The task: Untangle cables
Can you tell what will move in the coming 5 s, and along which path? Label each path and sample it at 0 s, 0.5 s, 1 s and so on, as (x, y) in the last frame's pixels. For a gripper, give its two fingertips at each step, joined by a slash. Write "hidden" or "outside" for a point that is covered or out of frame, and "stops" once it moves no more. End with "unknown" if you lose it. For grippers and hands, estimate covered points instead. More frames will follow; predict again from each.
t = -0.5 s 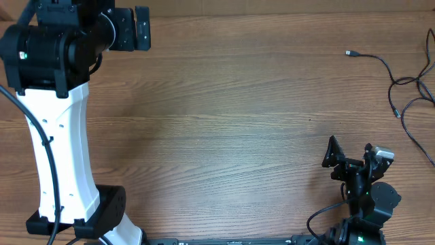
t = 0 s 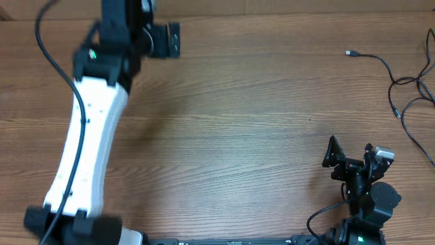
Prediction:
robot's left gripper: (136, 32)/(176, 35) (130, 99)/(169, 103) (135, 137)/(170, 144) (121, 141)/(158, 144) stops
robot's right gripper: (333, 138)/(366, 144) (333, 138)/(366, 144) (333, 138)/(366, 144) (333, 138)/(366, 144) (333, 138)/(366, 144) (333, 138)/(366, 144) (308, 139)/(341, 134) (306, 140)/(341, 133) stops

